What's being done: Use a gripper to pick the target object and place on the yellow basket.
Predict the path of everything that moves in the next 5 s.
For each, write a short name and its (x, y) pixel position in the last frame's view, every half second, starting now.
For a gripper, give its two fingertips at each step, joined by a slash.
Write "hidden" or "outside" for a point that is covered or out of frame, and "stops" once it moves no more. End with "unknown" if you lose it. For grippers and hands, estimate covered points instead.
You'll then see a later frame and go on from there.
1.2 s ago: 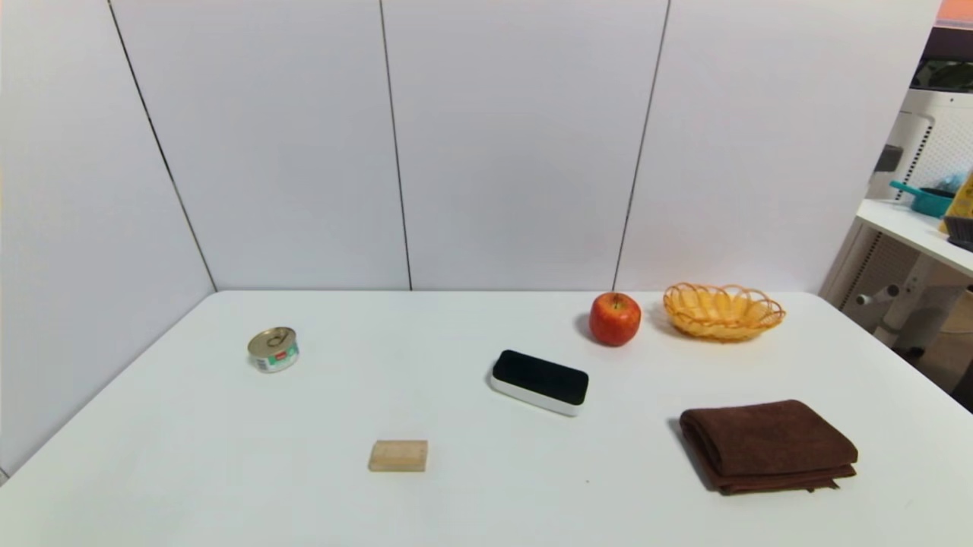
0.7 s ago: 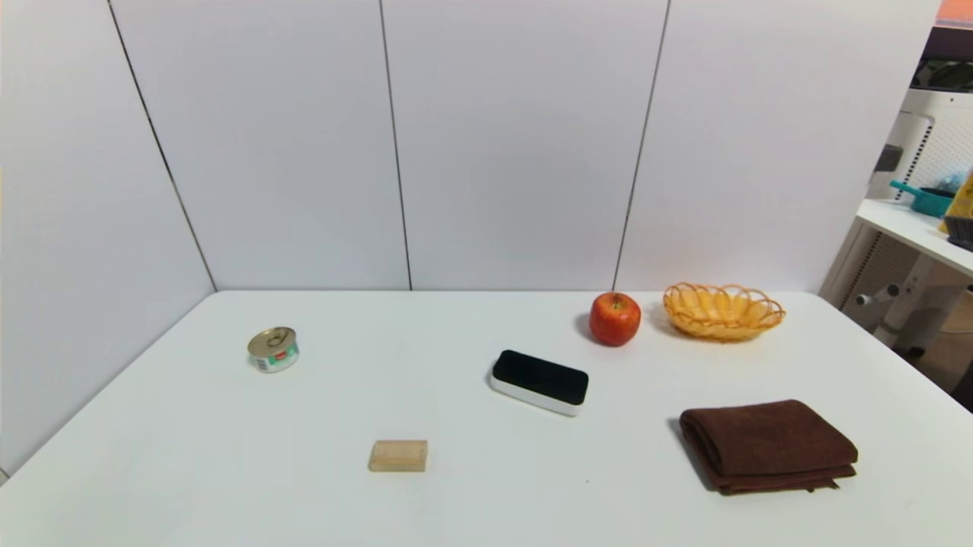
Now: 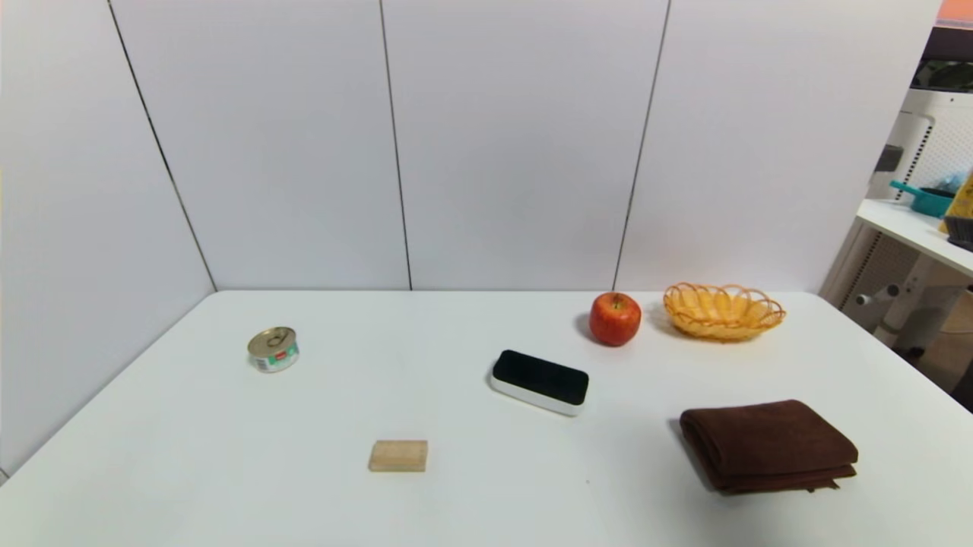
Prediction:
robot's right gripper: outside (880, 130)/(948, 98) (865, 355)/(861, 264) (887, 468)/(824, 365) (854, 473)/(785, 385) (841, 481)/(775, 399) (839, 496)/(772, 415) (823, 472)/(763, 394) (825, 483)/(763, 404) (820, 489)/(758, 411) (811, 486)/(757, 419)

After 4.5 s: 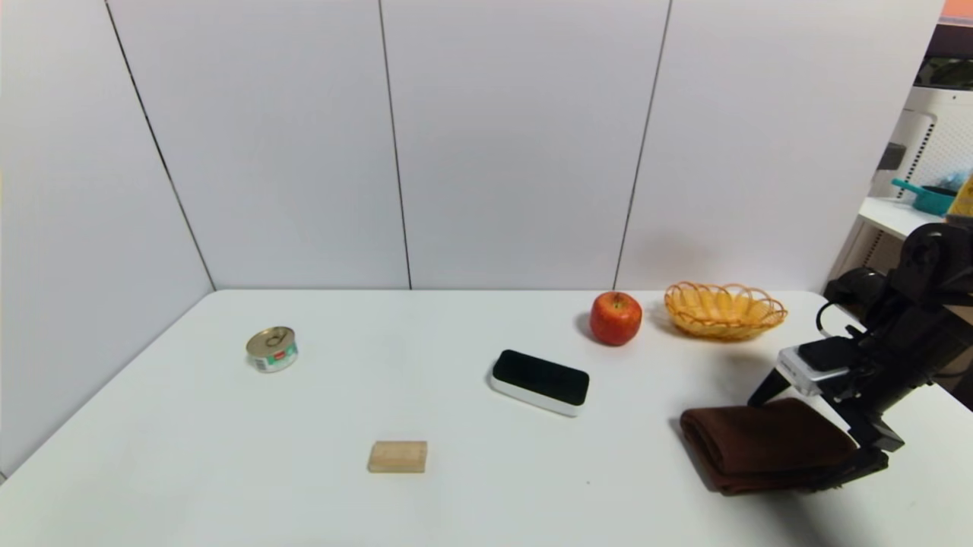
brown folded towel: (768, 447) (766, 447) (765, 448) (776, 373) (758, 259) (738, 256) (717, 271) (698, 286) stops
robot's right gripper: (820, 489)/(758, 411) (809, 483)/(758, 420) (791, 460)/(778, 443) (794, 393)/(785, 377) (776, 262)/(774, 248) (734, 278)/(732, 266) (720, 293)/(717, 267) (726, 290)/(722, 244) (759, 226)/(772, 165) (888, 129)/(928, 78) outside

